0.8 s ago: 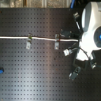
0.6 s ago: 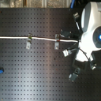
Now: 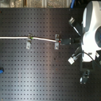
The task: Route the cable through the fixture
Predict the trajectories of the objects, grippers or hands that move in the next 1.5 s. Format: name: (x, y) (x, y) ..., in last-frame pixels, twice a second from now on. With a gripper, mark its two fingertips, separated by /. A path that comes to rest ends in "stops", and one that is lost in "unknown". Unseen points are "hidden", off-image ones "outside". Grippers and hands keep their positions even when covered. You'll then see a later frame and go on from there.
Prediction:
white cable: (42, 39) (42, 39) (40, 39) (39, 39)
robot gripper: (84, 41)/(84, 43) (84, 40)/(84, 42) (81, 39)/(81, 41) (79, 40)/(79, 42)

